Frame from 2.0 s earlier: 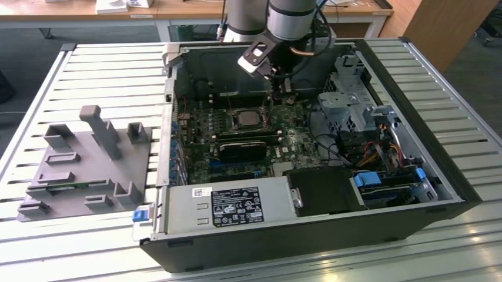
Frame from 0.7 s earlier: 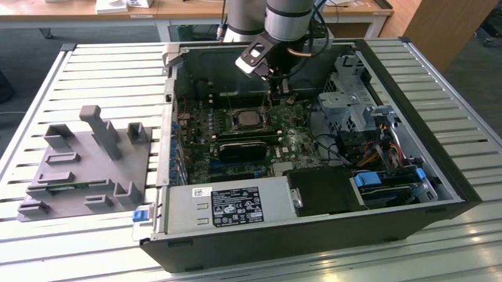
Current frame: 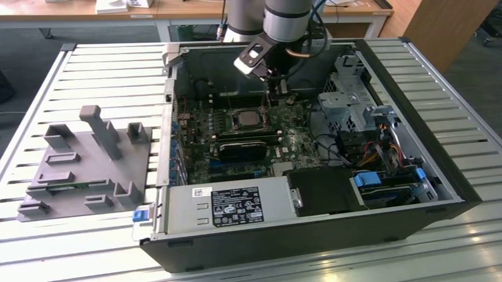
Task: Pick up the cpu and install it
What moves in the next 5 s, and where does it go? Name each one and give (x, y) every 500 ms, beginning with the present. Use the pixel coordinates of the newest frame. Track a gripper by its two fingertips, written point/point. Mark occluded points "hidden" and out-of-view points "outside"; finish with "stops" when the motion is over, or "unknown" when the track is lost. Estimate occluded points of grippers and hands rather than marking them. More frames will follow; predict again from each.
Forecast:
metal CPU socket retention bracket: (264, 106) (263, 106) (260, 108) (249, 118) stops
gripper: (272, 111)/(272, 111) (271, 111)/(271, 111) (270, 112)/(270, 111) (269, 112)/(269, 112) (266, 113)/(266, 112) (263, 113)/(263, 113) (261, 113)/(261, 113) (259, 114)/(259, 113) (255, 114)/(255, 114) stops

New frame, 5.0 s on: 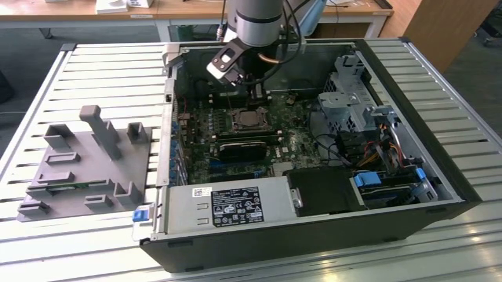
gripper: (252, 115)/(252, 114) (251, 115)/(251, 115) (251, 114)/(251, 113) (252, 111)/(252, 110) (252, 107)/(252, 107) (252, 103)/(252, 103) stops

